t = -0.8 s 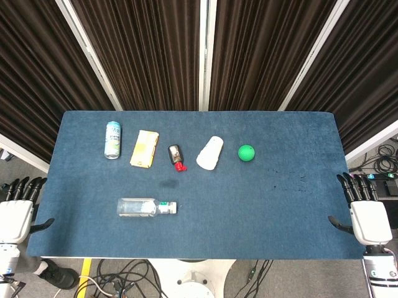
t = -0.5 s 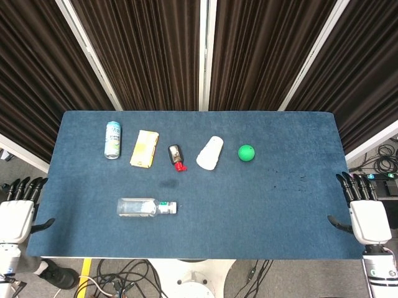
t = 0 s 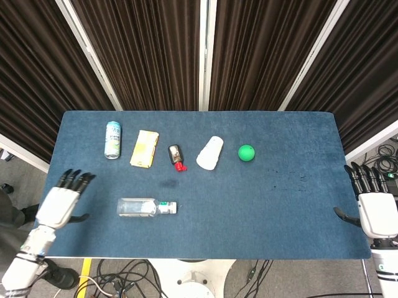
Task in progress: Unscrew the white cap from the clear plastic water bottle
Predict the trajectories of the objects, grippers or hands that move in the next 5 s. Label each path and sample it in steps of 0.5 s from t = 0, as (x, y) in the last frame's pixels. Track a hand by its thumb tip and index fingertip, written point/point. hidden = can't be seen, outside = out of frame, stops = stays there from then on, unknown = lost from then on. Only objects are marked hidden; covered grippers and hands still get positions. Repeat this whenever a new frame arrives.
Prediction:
clear plastic water bottle: (145, 207) (145, 207) (147, 206) (158, 201) (180, 197) (191, 195) (193, 193) (194, 194) stops
white bottle cap: (173, 207) (173, 207) (174, 204) (187, 197) (211, 194) (220, 191) (222, 189) (223, 190) stops
left robot hand: (89, 215)/(95, 176) (118, 219)/(128, 185) (138, 218)/(146, 192) (150, 212)/(153, 190) (174, 208)/(177, 185) (184, 206)/(186, 183) (185, 206)/(187, 182) (187, 206)/(189, 182) stops
right robot hand: (334, 208)/(345, 165) (332, 211)/(342, 168) (330, 212)/(340, 169) (309, 209)/(314, 166) (267, 206)/(260, 168) (245, 206)/(233, 174) (238, 209)/(224, 178) (237, 211)/(222, 180) (236, 216)/(220, 185) (235, 219)/(220, 188) (234, 207)/(221, 180)

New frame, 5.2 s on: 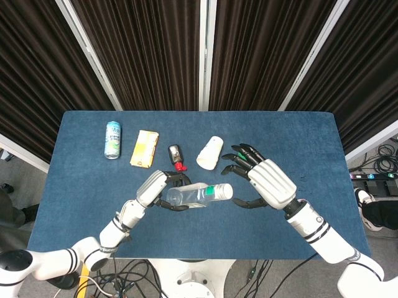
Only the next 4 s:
clear plastic water bottle: (197, 195) (197, 195) (197, 195) (191, 192) (169, 188) (155, 190) (151, 190) stops
white bottle cap: (226, 191) (228, 191) (229, 191) (236, 187) (252, 187) (250, 195) (235, 201) (216, 204) (210, 204)
left robot hand: (188, 207)/(191, 184) (189, 207)/(192, 184) (189, 207)/(192, 184) (184, 204)/(185, 181) (163, 199)/(166, 178) (146, 201)/(154, 179) (131, 199)/(136, 167) (92, 197)/(88, 161) (63, 199)/(54, 163)
right robot hand: (233, 199)/(221, 174) (229, 200)/(222, 180) (228, 199)/(224, 183) (236, 196)/(231, 179) (252, 195)/(249, 179) (250, 202)/(247, 188) (237, 208)/(231, 194) (250, 200)/(243, 175) (281, 191)/(278, 155)

